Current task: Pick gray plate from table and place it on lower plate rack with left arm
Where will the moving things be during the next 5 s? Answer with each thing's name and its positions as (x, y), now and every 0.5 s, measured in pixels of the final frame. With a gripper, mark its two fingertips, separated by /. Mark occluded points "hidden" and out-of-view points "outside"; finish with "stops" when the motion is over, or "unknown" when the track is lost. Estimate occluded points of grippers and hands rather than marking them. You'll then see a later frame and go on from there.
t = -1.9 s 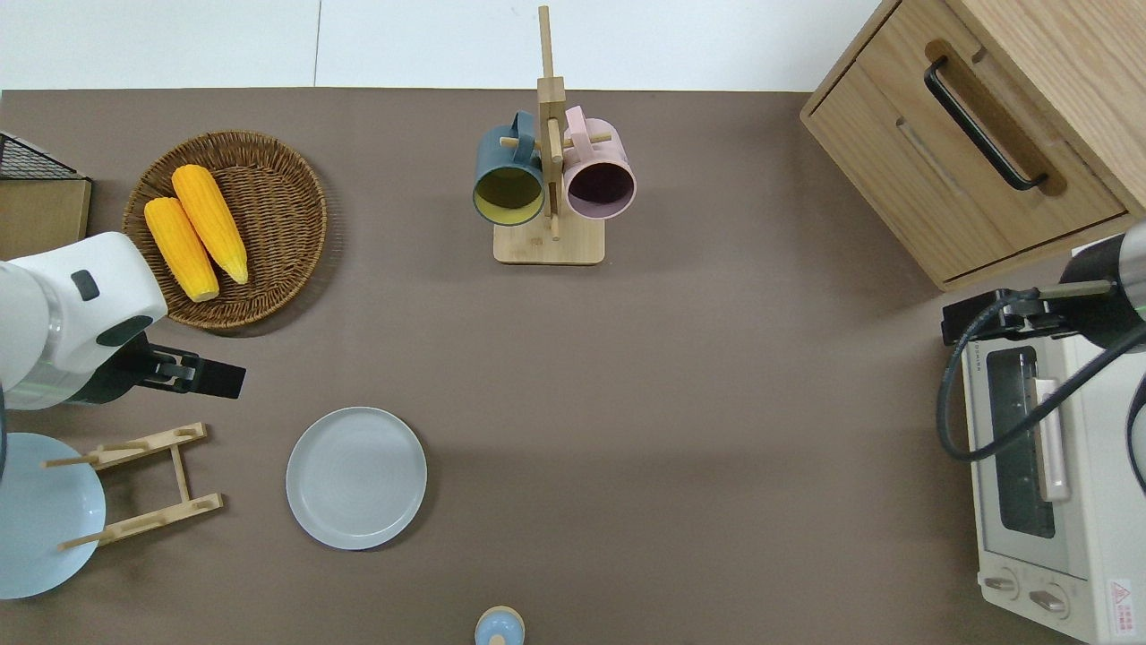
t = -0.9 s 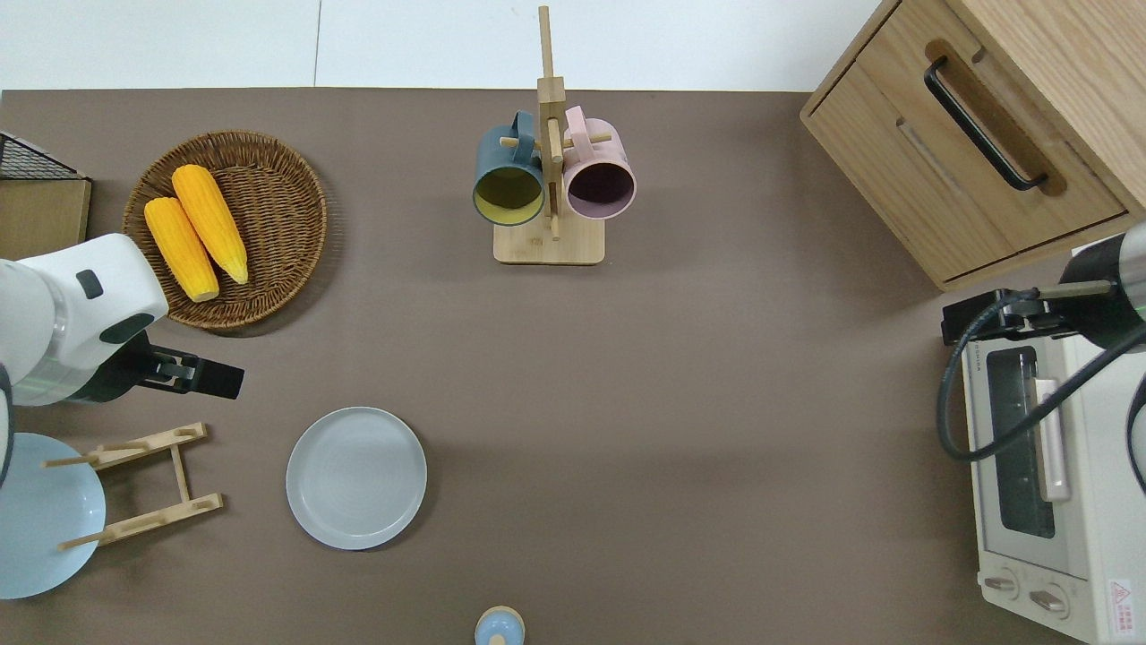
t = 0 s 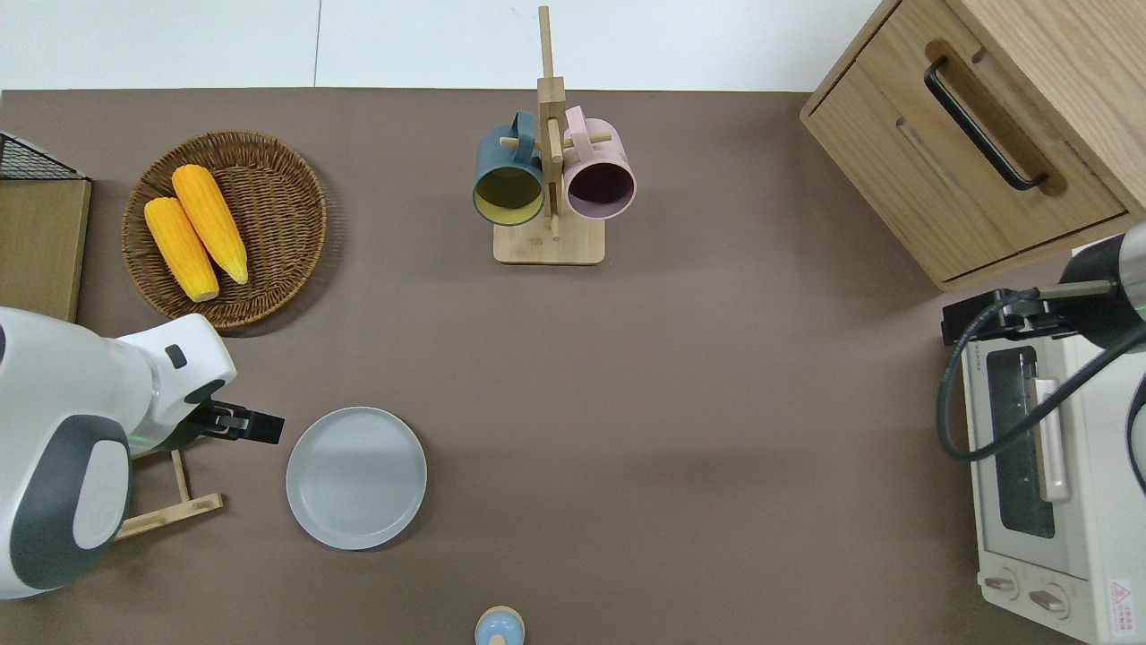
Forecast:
gray plate: (356, 477) (356, 477) (356, 477) (356, 477) (356, 476) (355, 475) (354, 473) (350, 471) (337, 472) (310, 472) (257, 471)
robot's left gripper: (272, 432)/(197, 418) (293, 448)/(223, 436) (308, 457)/(243, 445) (319, 462)/(256, 451) (325, 465)/(264, 454) (314, 459)/(281, 453) (299, 456)/(295, 455) (293, 455)/(293, 455) (271, 456)/(271, 456) (241, 459)/(240, 459) (184, 458)/(184, 458)

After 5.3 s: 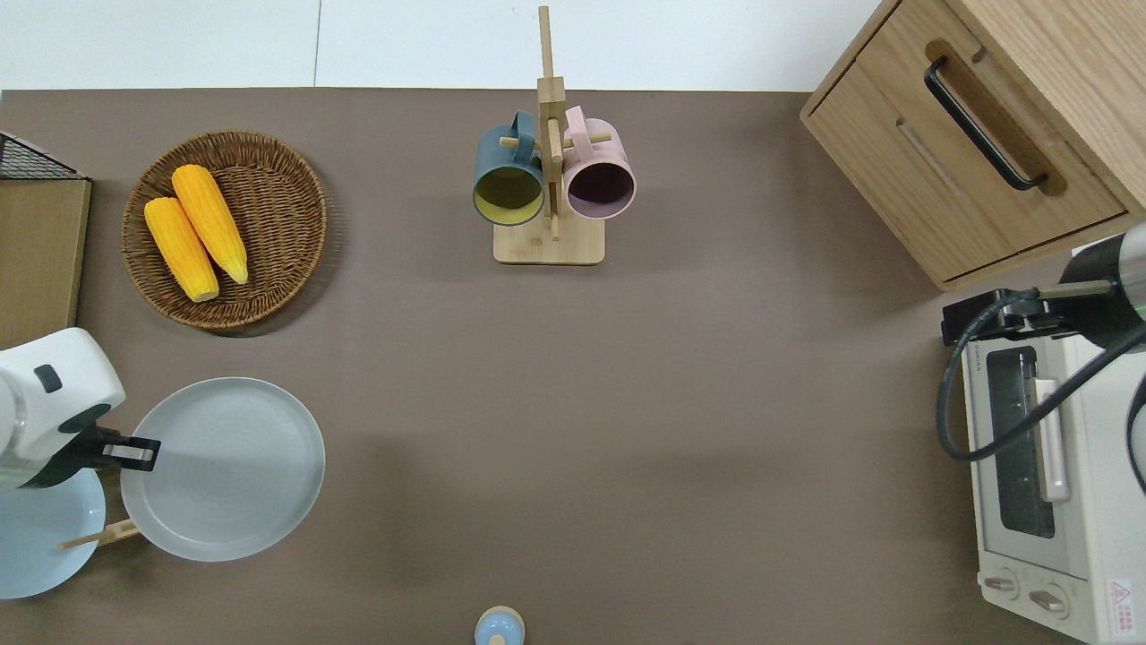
gray plate: (222, 469) (169, 471) (116, 473) (83, 477) (84, 482) (80, 481) (85, 475) (102, 469) (124, 468) stops
robot's left gripper: (136, 456)/(135, 455) (30, 453)/(29, 453) outside outside outside outside (33, 502)/(33, 503) (59, 497)/(58, 498) (70, 492)/(50, 502) (94, 475)/(22, 512) (108, 448)/(11, 490)

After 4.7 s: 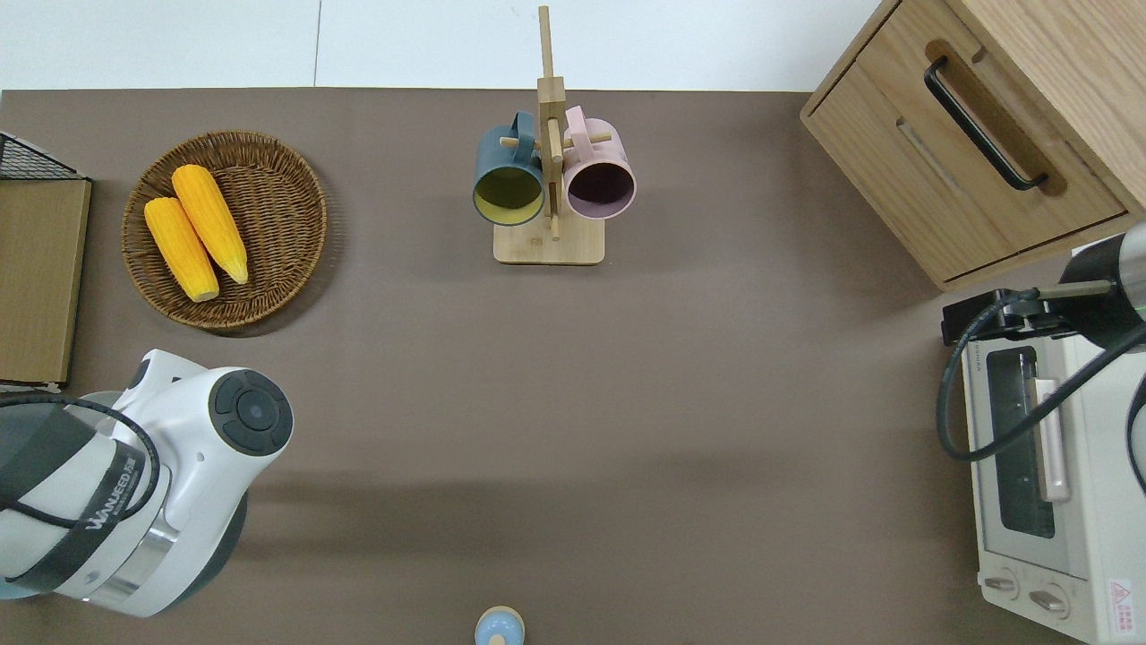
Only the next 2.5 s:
robot's left gripper: (107, 464)/(14, 506) (137, 440)/(35, 480) (187, 435)/(76, 475) (258, 437)/(149, 463) (275, 435)/(169, 444) (276, 447)/(175, 432)

